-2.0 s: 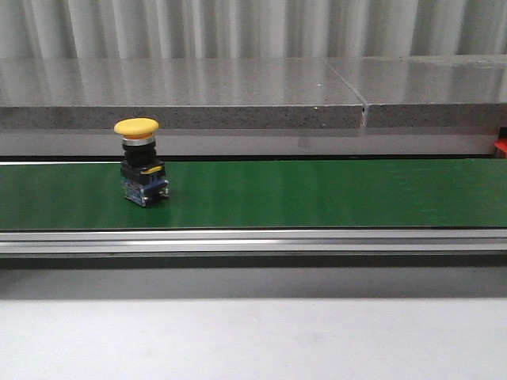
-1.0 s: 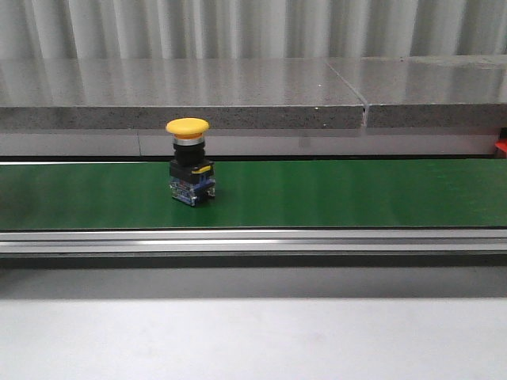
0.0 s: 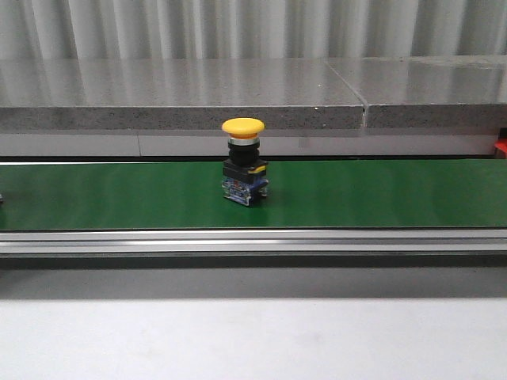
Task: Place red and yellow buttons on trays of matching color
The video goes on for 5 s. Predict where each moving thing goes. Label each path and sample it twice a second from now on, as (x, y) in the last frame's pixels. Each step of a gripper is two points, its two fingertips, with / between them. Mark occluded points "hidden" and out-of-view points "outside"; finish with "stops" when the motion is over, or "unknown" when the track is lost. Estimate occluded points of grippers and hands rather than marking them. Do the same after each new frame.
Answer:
yellow push button: (245, 161) (268, 161) (296, 161) (318, 161) (343, 161) (369, 160) (391, 153) (398, 127) hidden hidden hidden
red push button: (0, 194) (5, 170) (24, 165) (45, 165) (69, 164) (93, 164) (118, 164) (143, 163) (171, 163) (197, 163) (222, 163)
robot's right gripper: outside outside outside outside (448, 49)/(503, 55) (373, 106)/(421, 106) (372, 134)/(397, 132) (401, 76)/(431, 79) outside outside outside

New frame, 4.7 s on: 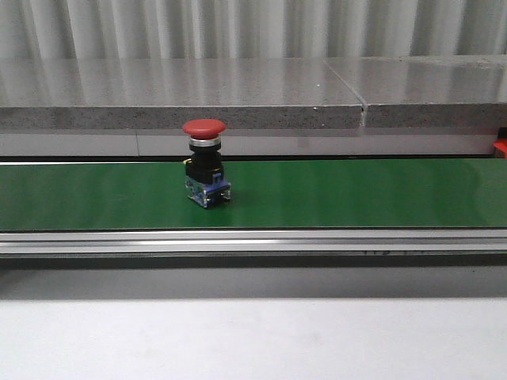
red push button: (207, 163) (233, 163) (257, 162) (281, 162) (307, 162) (333, 161) (360, 161) (387, 161) (403, 141) (501, 82) hidden
robot's right gripper: outside outside outside outside outside outside (479, 86)/outside (395, 134)/(440, 127) (389, 138)/(413, 133) (492, 63)/outside outside

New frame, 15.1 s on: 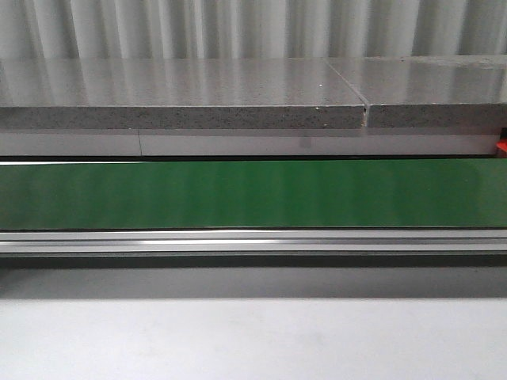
yellow push button: hidden hidden (0, 192) (3, 161) (21, 161) (43, 161) (67, 161) (88, 161) (114, 160) (139, 160) (164, 160)

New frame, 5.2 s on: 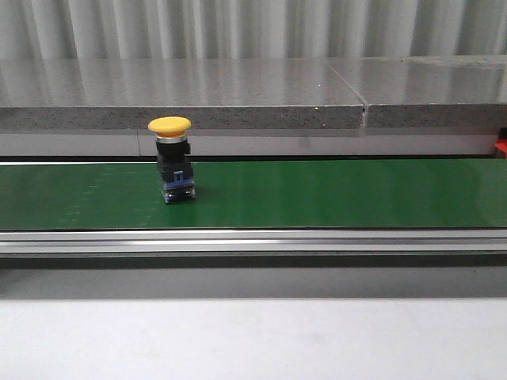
yellow push button: (173, 160) (196, 160) (219, 159) (241, 159) (266, 159) (290, 158) (311, 157) (333, 130) (395, 51) hidden hidden
red push button: hidden hidden (1, 169) (17, 168) (40, 167) (65, 167) (90, 167) (116, 167) (142, 167) (165, 167) (191, 166)
robot's right gripper: outside outside outside (500, 20)/outside (334, 25)/(392, 34) (289, 94)/(341, 95) (298, 134)/(335, 126) (307, 109)/(336, 103) (410, 6)/(446, 9) outside outside

